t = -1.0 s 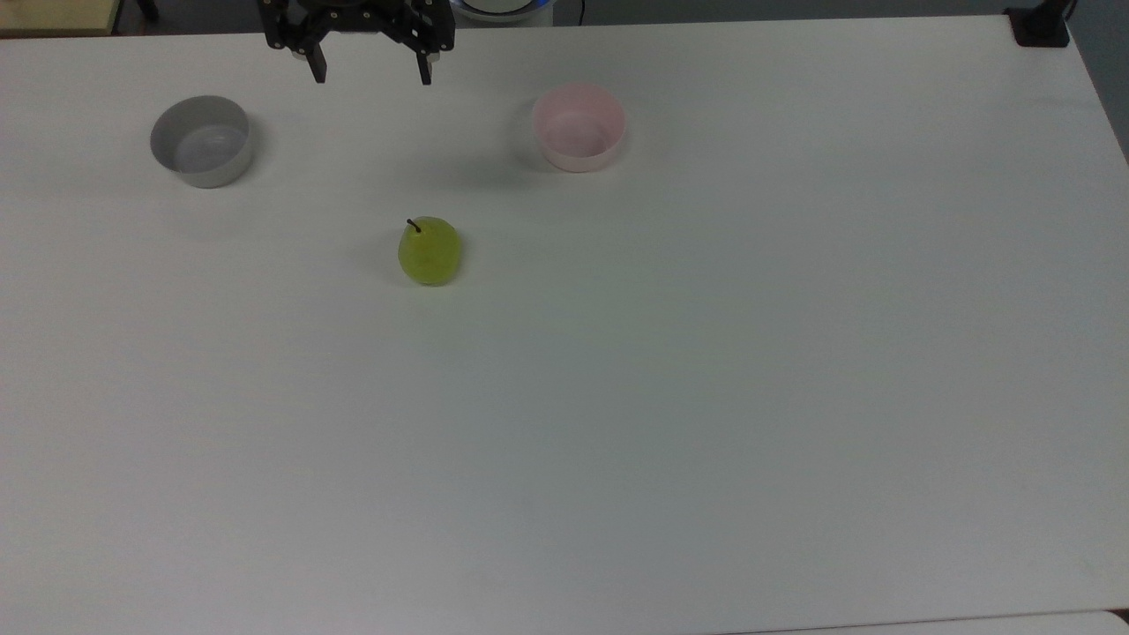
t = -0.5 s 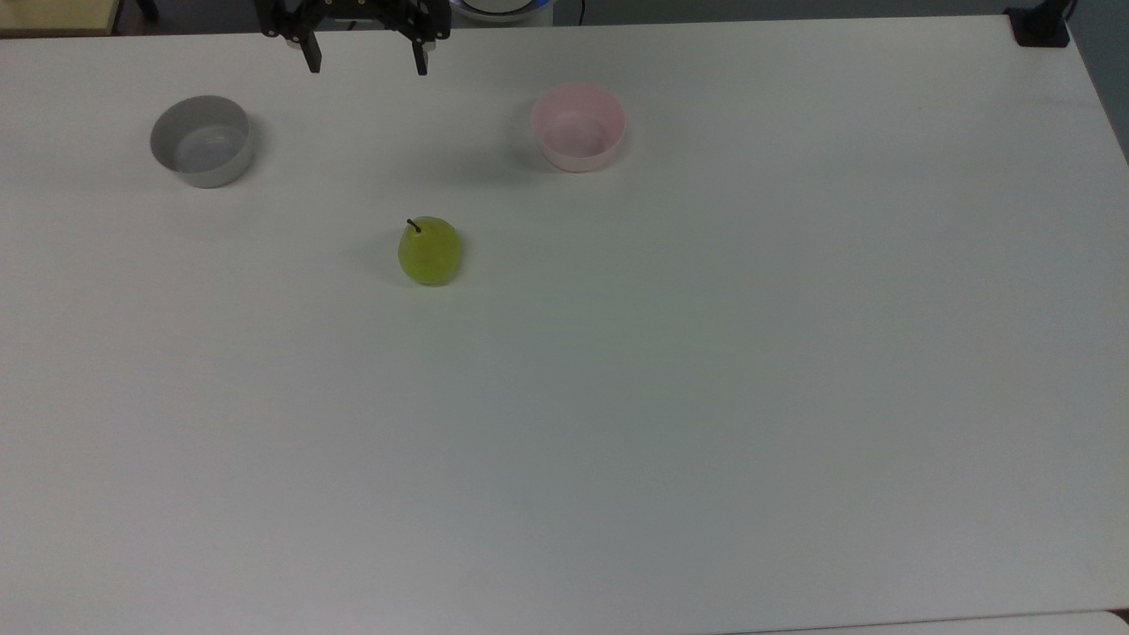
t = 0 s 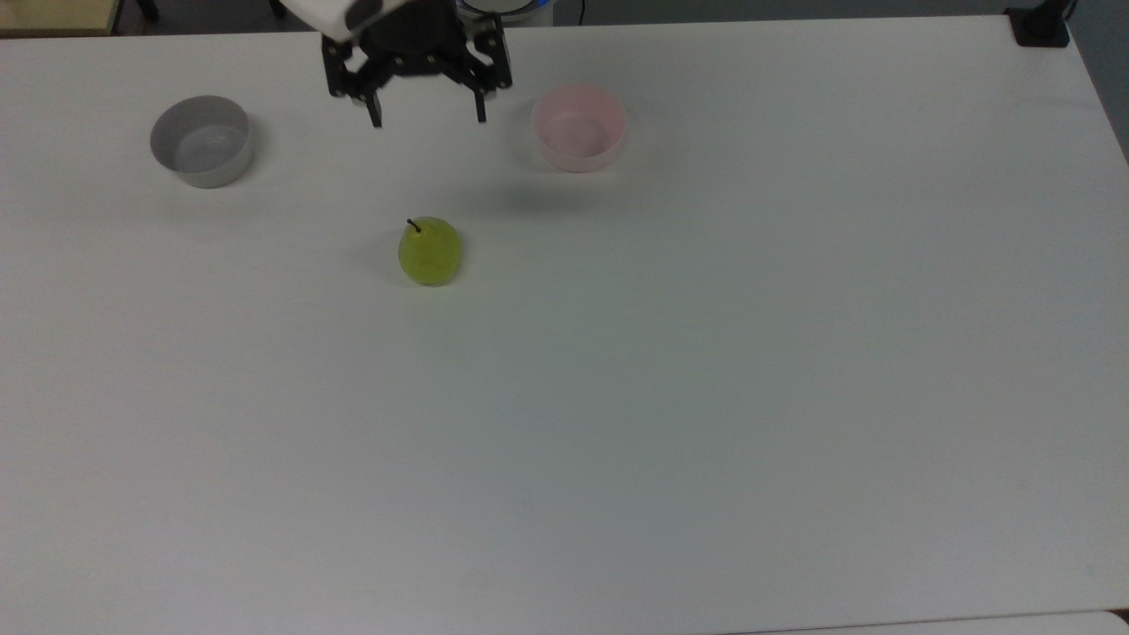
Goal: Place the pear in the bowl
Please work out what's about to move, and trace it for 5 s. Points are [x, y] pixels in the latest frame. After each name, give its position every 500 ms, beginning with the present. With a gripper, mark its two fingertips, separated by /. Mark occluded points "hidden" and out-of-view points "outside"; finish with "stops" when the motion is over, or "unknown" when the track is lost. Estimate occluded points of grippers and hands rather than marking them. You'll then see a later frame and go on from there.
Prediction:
green pear: [430, 250] [430, 250] [430, 250] [428, 250] [416, 233] [394, 172] [435, 118] [550, 57] [615, 45] [594, 79] [583, 111]
gripper: [384, 122]/[476, 117] [375, 191]/[457, 179] [386, 225]/[461, 211] [400, 248]/[460, 235] [395, 245]/[450, 233] [342, 152]/[409, 144] [403, 132]/[469, 119] [522, 59]/[583, 41] [591, 47]/[643, 26] [569, 79]/[617, 60] [562, 114]/[608, 96]

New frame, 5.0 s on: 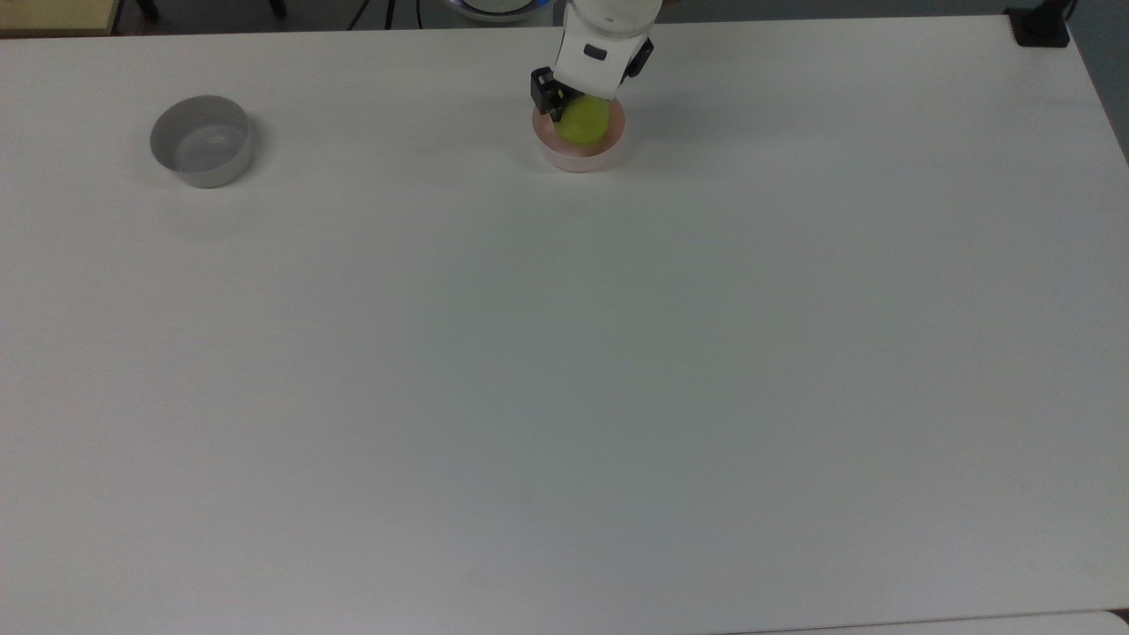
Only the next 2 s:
gripper: [562, 116]/[608, 97] [556, 120]/[604, 101] [547, 117]/[609, 93] [516, 54]/[590, 31] [342, 24]/[433, 20]

